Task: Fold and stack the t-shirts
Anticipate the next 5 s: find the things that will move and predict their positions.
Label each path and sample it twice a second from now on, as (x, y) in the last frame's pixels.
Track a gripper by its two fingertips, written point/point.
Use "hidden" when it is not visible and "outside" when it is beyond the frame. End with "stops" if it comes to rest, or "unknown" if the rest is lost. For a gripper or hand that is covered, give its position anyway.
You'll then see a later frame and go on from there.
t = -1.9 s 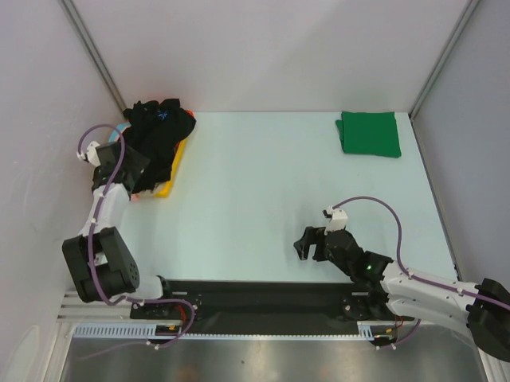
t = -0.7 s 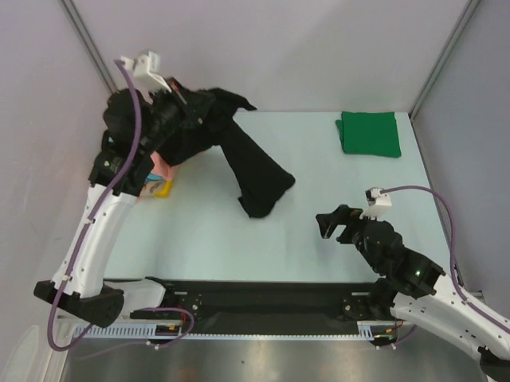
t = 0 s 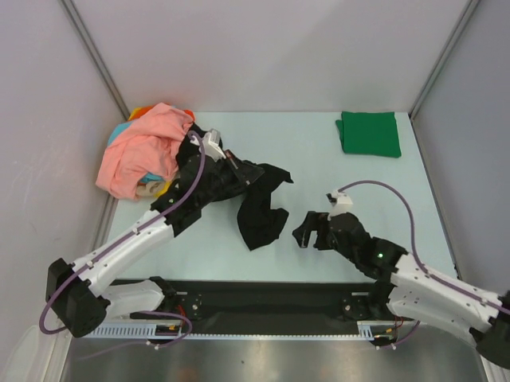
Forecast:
black t-shirt: (232, 186) (234, 187) (240, 185) (257, 189) (262, 196) (261, 197) (261, 197) (262, 193) (270, 188) (283, 190) (289, 203)
robot's left gripper: (262, 169)/(262, 169) (231, 169)/(231, 169) (224, 172)/(224, 172) (243, 225)/(258, 219) (231, 235)/(248, 229) (290, 214)/(311, 218) (290, 223)/(306, 228) (285, 215)/(285, 215) (211, 167)/(211, 167) (83, 120)/(83, 120) (114, 77)/(114, 77)
robot's right gripper: (294, 233)/(317, 232) (259, 243)/(274, 241) (301, 198)/(301, 198) (370, 199)/(370, 199) (364, 213)/(364, 213) (361, 210)/(361, 210) (359, 211)/(359, 211) (360, 210)/(360, 210) (395, 165)/(395, 165) (479, 165)/(479, 165) (485, 130)/(485, 130)

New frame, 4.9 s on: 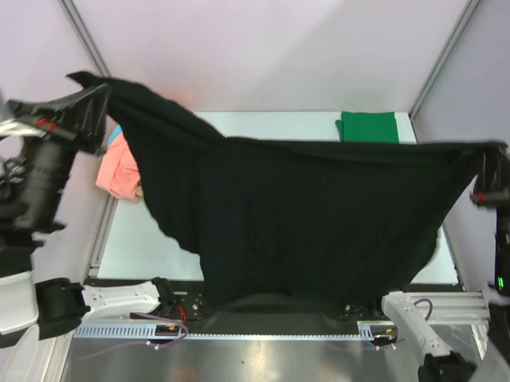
black t-shirt: (291, 204) (279, 199) (291, 220) (291, 220) (291, 216) (286, 204) (285, 199) stops
robot's left gripper: (109, 81)/(109, 81) (211, 71)/(228, 73) (200, 136)/(225, 133) (199, 225)/(222, 218) (216, 221)/(217, 221) (199, 190)/(199, 190) (183, 199)/(203, 189) (199, 250)/(219, 243) (216, 262)/(230, 256) (219, 257)/(222, 256) (216, 252)/(216, 252)
robot's right gripper: (490, 138)/(490, 138) (366, 146)/(391, 156) (364, 156)/(389, 168) (333, 156)/(355, 165) (329, 152)/(333, 154) (335, 134)/(335, 134) (324, 132)/(343, 142) (348, 187)/(369, 202) (355, 224)/(372, 243) (371, 236)/(383, 257) (374, 244)/(374, 244)

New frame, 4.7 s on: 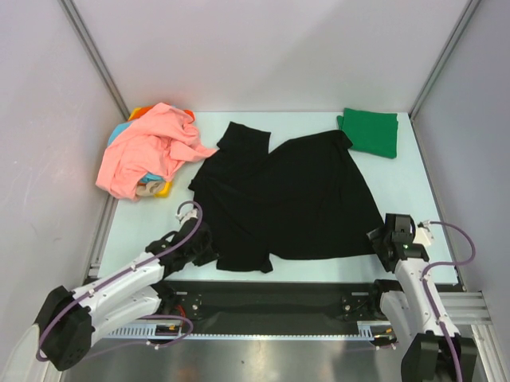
black t-shirt: (285, 199) (284, 200) (282, 202) (279, 202) (278, 194) (279, 185) (279, 185) (278, 184) (282, 177) (288, 190) (292, 203)
robot's left gripper: (218, 255)/(219, 254) (214, 251)/(214, 251) (207, 238)/(207, 238) (203, 237)/(203, 237) (196, 199)/(196, 199) (198, 181)/(205, 177) (183, 210)/(202, 197) (192, 233)/(207, 219) (198, 209)/(199, 208) (194, 223)/(196, 221) (183, 249)/(197, 234)
robot's right gripper: (373, 239)/(384, 259) (374, 244)/(374, 244) (383, 233)/(383, 233) (383, 230)/(383, 230) (372, 210)/(372, 210) (362, 174)/(367, 180) (364, 195)/(381, 214) (366, 203)/(373, 212) (382, 201)/(382, 201) (398, 215)/(398, 215) (409, 215)/(411, 242)

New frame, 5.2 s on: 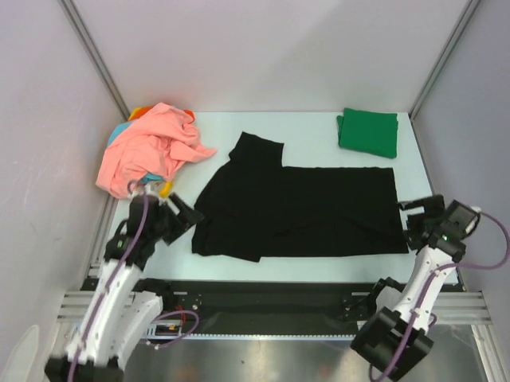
robot's left gripper: (186, 229)/(202, 215) (221, 132)/(239, 126) (231, 136)/(247, 130) (241, 138)/(251, 135) (245, 139)/(245, 139) (229, 137)/(245, 130) (241, 135)/(257, 131) (250, 141)/(252, 141) (248, 146)/(248, 146) stops
robot's right gripper: (399, 203)/(404, 229) (360, 182)/(377, 200) (343, 189)/(363, 202) (344, 189)/(364, 204) (369, 168)/(385, 187) (369, 163)/(385, 180) (370, 166)/(385, 183) (371, 167)/(386, 185) (378, 165)/(393, 182) (390, 161)/(403, 172) (387, 165)/(396, 172)

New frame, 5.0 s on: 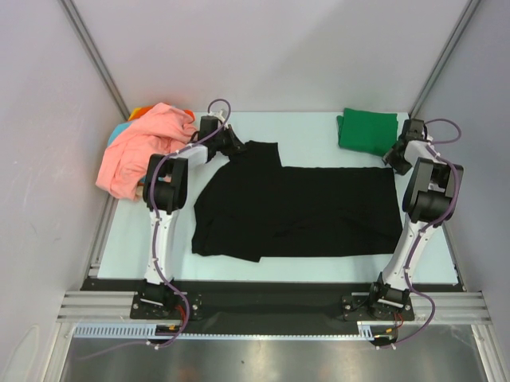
black t-shirt: (294, 208) (294, 208) (295, 208) (297, 212) (297, 219) (296, 222) (296, 222) (299, 218) (307, 199) (307, 177) (307, 177)
robot's left gripper: (246, 148)/(246, 148) (245, 147)/(245, 147) (237, 140)/(237, 140) (224, 163)/(224, 163) (219, 189)/(219, 189) (213, 222)/(217, 222) (206, 232)/(226, 226) (224, 220)/(225, 220) (242, 161)/(242, 161) (239, 129)/(260, 125) (206, 135)/(231, 129)
robot's right gripper: (387, 165)/(396, 172) (386, 169)/(386, 169) (389, 150)/(389, 150) (401, 180)/(401, 180) (406, 184)/(406, 184) (404, 187)/(405, 189) (368, 169)/(387, 185) (329, 187)/(352, 196) (331, 186)/(354, 196) (322, 199)/(347, 205) (322, 235)/(343, 237)

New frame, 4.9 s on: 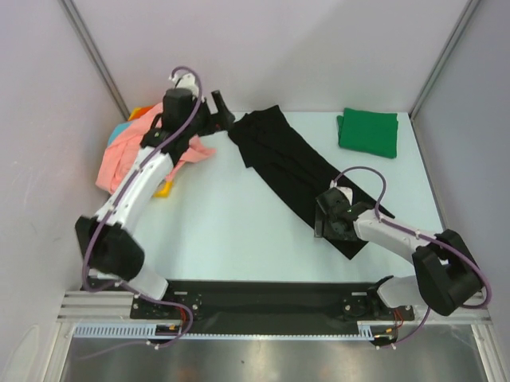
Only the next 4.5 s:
black t-shirt: (307, 177) (305, 177) (275, 192) (261, 200) (261, 200) (261, 200) (261, 200) (262, 201) (264, 175) (265, 168)
robot's left gripper: (209, 124)/(234, 118) (199, 178)/(223, 173) (189, 186)/(215, 181) (182, 210)/(208, 204) (200, 248)/(225, 242) (207, 263)/(230, 257) (219, 268)/(227, 266) (226, 264)/(226, 264) (230, 207)/(230, 207) (236, 169)/(236, 169)
robot's right gripper: (321, 233)/(343, 235) (327, 233)/(327, 233) (259, 241)/(259, 241) (232, 247)/(257, 240) (279, 273)/(297, 271) (281, 275)/(286, 274) (285, 276)/(285, 276) (289, 276)/(289, 276) (292, 212)/(292, 212) (298, 182)/(298, 182)

